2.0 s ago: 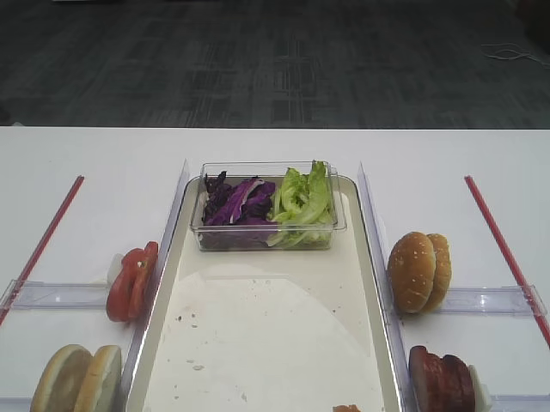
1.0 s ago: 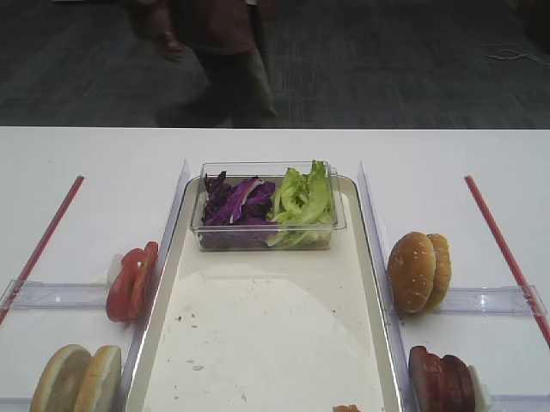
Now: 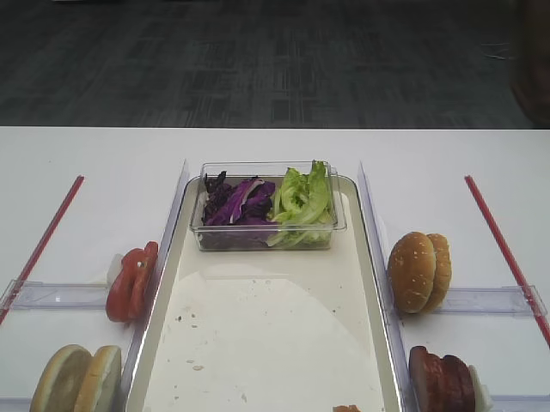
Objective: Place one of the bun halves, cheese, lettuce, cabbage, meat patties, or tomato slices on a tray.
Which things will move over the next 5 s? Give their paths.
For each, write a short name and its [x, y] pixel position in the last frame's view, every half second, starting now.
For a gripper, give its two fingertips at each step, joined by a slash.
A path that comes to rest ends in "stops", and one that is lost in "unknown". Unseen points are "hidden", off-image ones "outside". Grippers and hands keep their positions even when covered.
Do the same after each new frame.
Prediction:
robot's left gripper: outside outside outside outside outside [24, 342]/[76, 345] [55, 378]/[107, 383] [75, 383]/[125, 388] [80, 392]/[129, 397] [84, 395]/[127, 400] [93, 403]/[114, 405]

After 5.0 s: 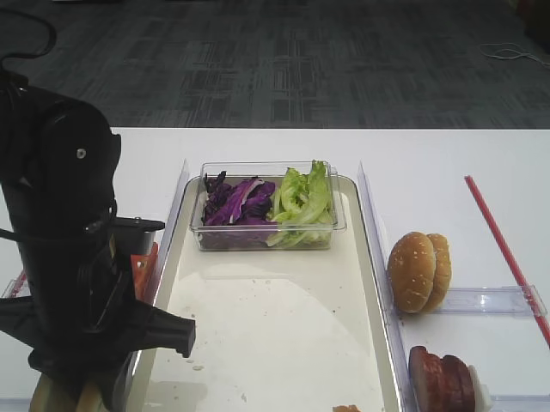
pale bun half: [101, 390] [95, 390] [88, 385] [101, 377] [156, 367] [197, 359] [234, 353] [269, 346] [267, 338] stops
robot's left gripper: [93, 403]/[114, 405] [92, 405]/[102, 406] [85, 393]/[95, 395] [88, 383]/[99, 384] [151, 364]/[160, 364] [220, 341]/[227, 340] [265, 345]/[271, 343] [263, 343]/[268, 341] [261, 333]/[266, 331] [261, 336]/[267, 334] [256, 337]/[272, 330]

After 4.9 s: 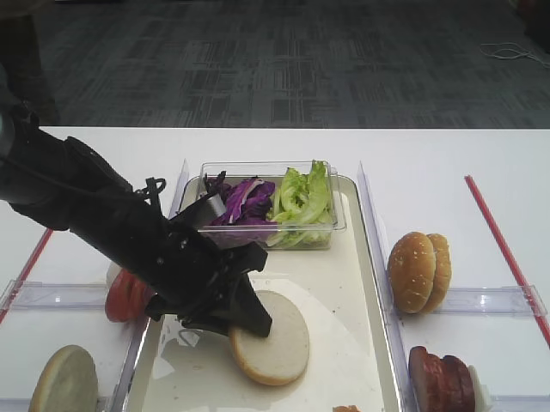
robot's left gripper: [258, 336]/[270, 331] [252, 335]/[276, 325] [235, 325]/[261, 318] [224, 313]/[250, 307] [169, 280]/[199, 278] [146, 241]/[176, 241] [104, 214]/[136, 215] [7, 200]/[41, 199] outside/[17, 192] outside outside

